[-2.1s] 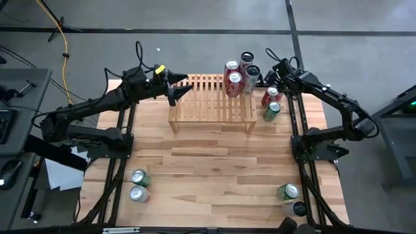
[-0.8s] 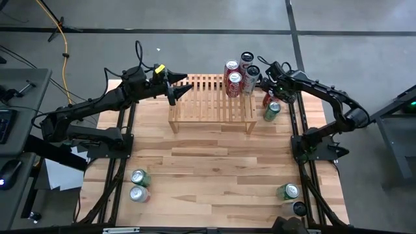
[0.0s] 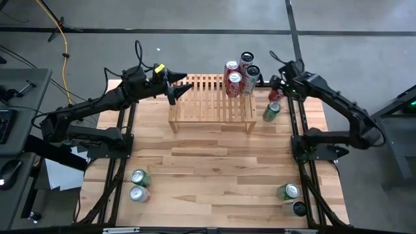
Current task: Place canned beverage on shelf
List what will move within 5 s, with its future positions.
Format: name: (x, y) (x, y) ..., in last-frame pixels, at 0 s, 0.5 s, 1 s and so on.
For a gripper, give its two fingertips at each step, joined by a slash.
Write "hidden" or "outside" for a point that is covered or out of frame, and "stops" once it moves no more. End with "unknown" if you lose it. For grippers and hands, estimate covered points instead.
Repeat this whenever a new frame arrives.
red soda can: (276, 93) (280, 90) (255, 96) (231, 102) (215, 106) (213, 106) (211, 110) (206, 123) (203, 133) stops
robot's left gripper: (187, 75)/(192, 85) (186, 74)/(191, 83) (189, 73)/(190, 82) (196, 93)/(196, 108) (211, 101)/(211, 117) (213, 104)/(212, 117) (207, 104)/(207, 116) (205, 130)/(194, 132) (206, 135)/(196, 136) stops
robot's right gripper: (275, 87)/(285, 93) (281, 85)/(290, 88) (279, 82)/(285, 78) (232, 108)/(235, 95) (217, 112)/(218, 99) (215, 112)/(217, 99) (224, 110)/(226, 94) (229, 115)/(225, 96) (222, 132)/(213, 113) (216, 140)/(205, 122) (212, 141)/(202, 124)

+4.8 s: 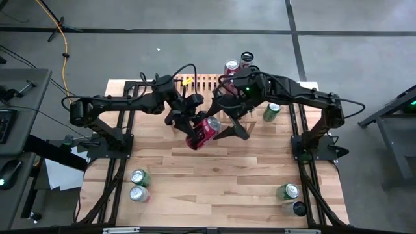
red soda can: (203, 133) (204, 132) (218, 127) (231, 114) (236, 100) (235, 95) (234, 97) stops
robot's left gripper: (207, 134)/(197, 135) (208, 132)/(198, 133) (210, 123)/(200, 123) (200, 88)/(190, 91) (175, 67)/(181, 79) (177, 68)/(185, 81) (177, 69)/(186, 81) (177, 69)/(186, 81) (177, 69)/(186, 81) (173, 67)/(181, 79) (174, 70)/(180, 81)
robot's right gripper: (214, 140)/(204, 122) (212, 140)/(203, 124) (223, 134)/(216, 119) (235, 117)/(237, 104) (234, 104)/(243, 94) (231, 100)/(242, 93) (229, 99)/(240, 93) (226, 100)/(241, 93) (232, 98)/(246, 91) (253, 100)/(266, 88) (257, 97)/(270, 85)

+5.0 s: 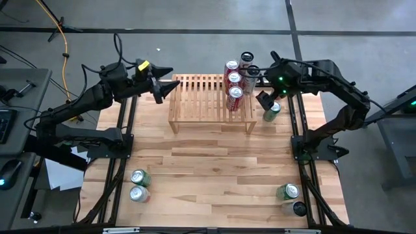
green soda can: (272, 111) (272, 111) (272, 111) (272, 111) (272, 111) (272, 111) (272, 111) (272, 112) (274, 114) (272, 110) (261, 96)
robot's right gripper: (257, 97)/(270, 85) (255, 97)/(268, 85) (255, 98)/(268, 86) (255, 107)/(266, 96) (270, 127)/(286, 120) (270, 105)/(286, 108) (268, 102)/(283, 105) (266, 105)/(282, 107) (270, 106)/(280, 107) (272, 104)/(282, 101) (264, 92)/(270, 84)

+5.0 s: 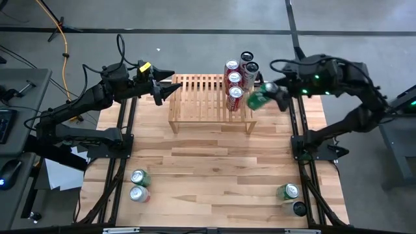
green soda can: (261, 96) (218, 86) (211, 92) (213, 93) (215, 94) (215, 95) (215, 95) (215, 95) (215, 95) (216, 97) (216, 100)
robot's left gripper: (175, 73)/(180, 84) (175, 73)/(180, 84) (175, 73)/(180, 84) (175, 73)/(180, 84) (175, 73)/(180, 84) (175, 73)/(180, 84) (183, 77)/(189, 90) (194, 74)/(197, 79) (209, 85)/(209, 85) (213, 93)/(213, 93) (213, 93)/(213, 93)
robot's right gripper: (264, 92)/(270, 84) (218, 86)/(223, 74) (209, 91)/(213, 81) (213, 93)/(219, 83) (213, 93)/(219, 83) (211, 90)/(217, 79) (224, 84)/(230, 73) (257, 93)/(264, 81) (266, 100)/(275, 92) (265, 102)/(273, 94) (265, 102)/(273, 94)

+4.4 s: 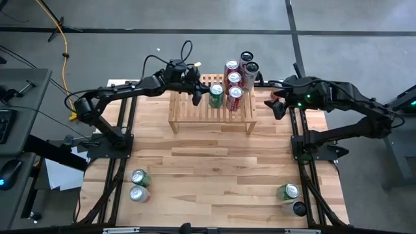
green soda can: (216, 96) (216, 99) (217, 102) stops
green soda can: (141, 178) (141, 178) (141, 178) (141, 178) (141, 178) (141, 178) (141, 178) (141, 178) (142, 178) (141, 178) (149, 169)
robot's left gripper: (212, 91)/(212, 91) (214, 96)/(214, 96) (198, 87)/(198, 87) (179, 93)/(179, 94) (177, 86)/(180, 95) (164, 124)/(171, 129) (130, 158)/(145, 160) (127, 171)/(143, 174) (129, 173)/(145, 175) (130, 176)/(145, 178) (137, 171)/(149, 173)
robot's right gripper: (265, 102)/(273, 94) (265, 102)/(273, 94) (262, 102)/(270, 94) (259, 103)/(267, 94) (260, 101)/(268, 93) (265, 89)/(276, 81) (269, 82)/(282, 75) stops

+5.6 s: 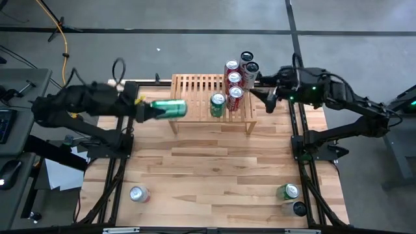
green soda can: (168, 109) (189, 83) (193, 82) (192, 90) (191, 93) (192, 92) (192, 92) (192, 92) (192, 92) (192, 92) (192, 89)
robot's left gripper: (160, 107)/(165, 110) (187, 71)/(192, 84) (184, 79)/(189, 89) (184, 85)/(190, 95) (183, 87)/(190, 97) (183, 85)/(191, 96) (182, 66)/(190, 78) (177, 83)/(182, 94) (184, 85)/(189, 98) (195, 85)/(198, 98) (194, 85)/(197, 95)
robot's right gripper: (250, 89)/(256, 79) (236, 94)/(237, 86) (241, 92)/(244, 84) (241, 91)/(247, 83) stops

